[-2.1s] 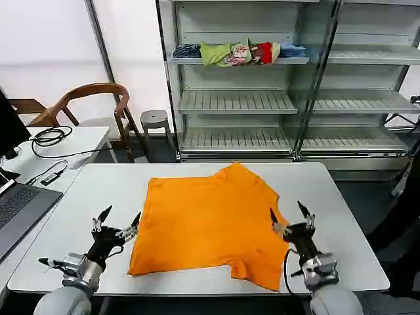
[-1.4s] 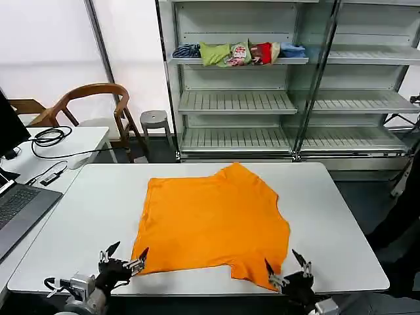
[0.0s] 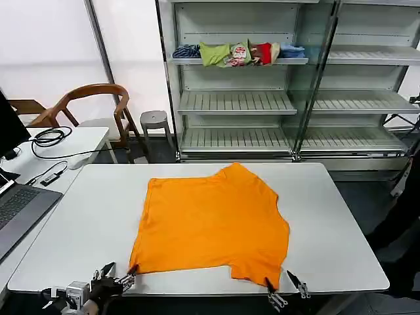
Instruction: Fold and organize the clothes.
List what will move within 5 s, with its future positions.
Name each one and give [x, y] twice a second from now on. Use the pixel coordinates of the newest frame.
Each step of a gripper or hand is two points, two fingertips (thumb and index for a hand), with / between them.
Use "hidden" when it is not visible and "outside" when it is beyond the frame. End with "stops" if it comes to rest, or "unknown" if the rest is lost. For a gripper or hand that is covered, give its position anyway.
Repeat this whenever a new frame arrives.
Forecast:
orange T-shirt: [213, 224] [211, 224] [212, 220] [212, 215] [211, 209] stops
robot's left gripper: [126, 267]/[126, 267] [129, 267]/[130, 267] [131, 256]/[131, 256] [131, 237]/[131, 237] [139, 222]/[140, 222] [139, 214]/[140, 214] [141, 213]/[141, 213] [128, 212]/[147, 215] [120, 209]/[140, 212] [127, 226]/[148, 230] [127, 230]/[147, 233]
robot's right gripper: [273, 277]/[273, 277] [270, 278]/[270, 278] [270, 258]/[270, 258] [270, 232]/[270, 232] [270, 216]/[270, 216] [263, 212]/[263, 212] [258, 211]/[258, 211] [252, 210]/[272, 205] [260, 211]/[281, 207] [270, 225]/[291, 220] [272, 227]/[294, 224]

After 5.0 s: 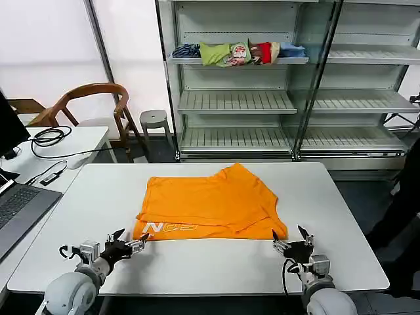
orange T-shirt: [211, 207] [211, 207] [211, 207] [211, 208] [211, 214] [211, 224] [209, 233] stops
robot's left gripper: [127, 230]/[147, 233] [137, 235]/[138, 235] [139, 234]/[140, 234] [139, 234]/[139, 234] [137, 240]/[138, 240] [136, 253]/[136, 253] [128, 266]/[128, 266] [115, 260]/[138, 266] [110, 245]/[133, 251] [113, 223]/[136, 228] [121, 207]/[141, 211]
robot's right gripper: [272, 227]/[294, 224] [278, 227]/[278, 227] [275, 229]/[275, 229] [278, 231]/[278, 231] [281, 242]/[281, 242] [280, 255]/[280, 255] [286, 260]/[286, 260] [274, 261]/[298, 255] [279, 241]/[303, 235] [266, 212]/[288, 208] [249, 189]/[269, 185]

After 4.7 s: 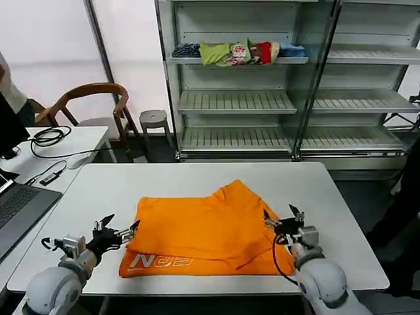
hand on the right: outside [8, 108]/[13, 114] outside outside [28, 96]/[34, 103] [44, 75]/[49, 80] [43, 89]/[47, 94] outside outside outside outside
robot's left gripper: [117, 215]/[138, 220] [122, 203]/[142, 207] [126, 198]/[145, 201] [131, 197]/[149, 199] [132, 197]/[150, 199] [142, 199]/[142, 199] [143, 200]/[144, 200] [141, 198]/[142, 198] [145, 200]/[146, 200] [141, 209]/[141, 209] [138, 212]/[138, 212]
robot's right gripper: [260, 200]/[281, 196] [244, 185]/[263, 181] [232, 177]/[250, 173] [229, 180]/[246, 176] [228, 181]/[245, 178] [236, 180]/[236, 180] [235, 180]/[235, 180] [237, 177]/[237, 177] [242, 179]/[242, 179] [247, 186]/[247, 186] [249, 199]/[249, 199]

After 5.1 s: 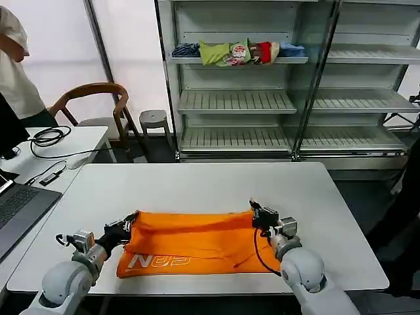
bundle of metal clamps: hidden hidden [16, 73] [27, 73] [71, 72] [121, 71] [158, 76] [203, 81] [263, 79] [320, 77] [345, 85]
hand on the left: outside outside [14, 72]/[20, 78] [25, 71]/[31, 77] [71, 70]/[76, 75] [119, 70]/[124, 76] [158, 74]/[162, 80] [206, 79]/[209, 85] [265, 78]/[268, 84] [317, 77]/[320, 84] [341, 81]/[339, 92]
hand on the right: outside outside [16, 4]/[20, 0] [30, 4]/[34, 0] outside outside outside outside outside [322, 78]/[327, 83] [349, 85]/[344, 92]
robot's left gripper: [137, 214]/[138, 214] [139, 223]/[140, 223] [139, 224]/[140, 224] [131, 227]/[145, 231] [124, 227]/[145, 233] [121, 228]/[144, 230] [118, 238]/[141, 237] [119, 242]/[141, 240] [122, 243]/[140, 242] [135, 246]/[135, 246] [133, 243]/[133, 243]
robot's right gripper: [249, 202]/[249, 202] [251, 210]/[251, 210] [251, 211]/[251, 211] [252, 215]/[252, 215] [246, 218]/[267, 212] [252, 214]/[274, 207] stops

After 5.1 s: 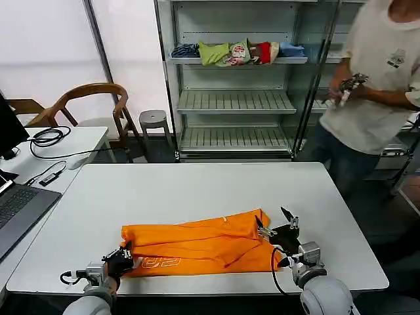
orange T-shirt: [199, 247] [161, 245] [157, 243] [168, 243] [180, 243] [183, 243] stops
bundle of metal clamps: [349, 87] [373, 71] [399, 64] [406, 68] [407, 59] [409, 49] hidden hidden hidden hidden hidden
hand on the left: [345, 82]/[342, 94] [371, 71]/[367, 76] [395, 62]/[391, 67] [402, 65]/[398, 71] [404, 58]/[400, 64] outside outside outside outside outside outside
hand on the right: [353, 87]/[345, 94] [385, 59]/[381, 56] [401, 35]/[397, 30] [401, 39]/[397, 35] outside outside outside [392, 122]/[389, 130] outside outside [396, 122]/[395, 129]
robot's left gripper: [130, 242]/[131, 242] [90, 231]/[90, 231] [85, 218]/[85, 218] [122, 214]/[122, 214] [168, 222]/[169, 222] [187, 219]/[187, 219] [193, 221]/[197, 222] [197, 217]/[220, 219] [177, 202]/[200, 203] [141, 221]/[164, 220] [139, 234]/[161, 232]
robot's right gripper: [254, 213]/[276, 205] [252, 211]/[275, 204] [258, 211]/[281, 204] [268, 211]/[292, 205] [278, 213]/[302, 207] [282, 211]/[306, 206] [280, 208]/[304, 203] [281, 207]/[304, 202] [274, 204]/[298, 198] [271, 204]/[294, 198] [269, 205]/[293, 199]

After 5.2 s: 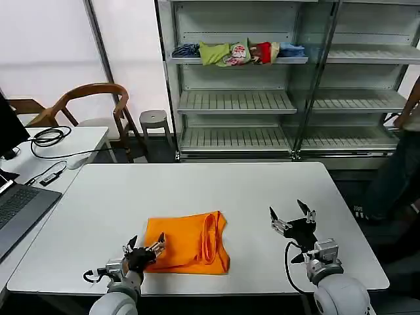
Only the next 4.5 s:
orange T-shirt: [185, 244] [185, 244] [185, 244] [187, 244] [173, 244] [138, 243] [102, 242] [92, 235] [142, 238] [183, 239]
robot's left gripper: [140, 236]/[163, 233] [139, 240]/[161, 237] [143, 241]/[160, 239] [156, 242]/[157, 242] [158, 241]/[158, 241] [133, 231]/[134, 231] [79, 223]/[80, 223] [69, 205]/[70, 205] [163, 223]/[163, 223] [214, 225]/[215, 225]
robot's right gripper: [269, 204]/[293, 198] [269, 205]/[292, 198] [269, 205]/[292, 199] [269, 206]/[292, 200] [267, 206]/[291, 200] [266, 202]/[289, 196] [264, 200]/[288, 193] [270, 201]/[294, 195] [279, 205]/[303, 199] [281, 202]/[306, 196]

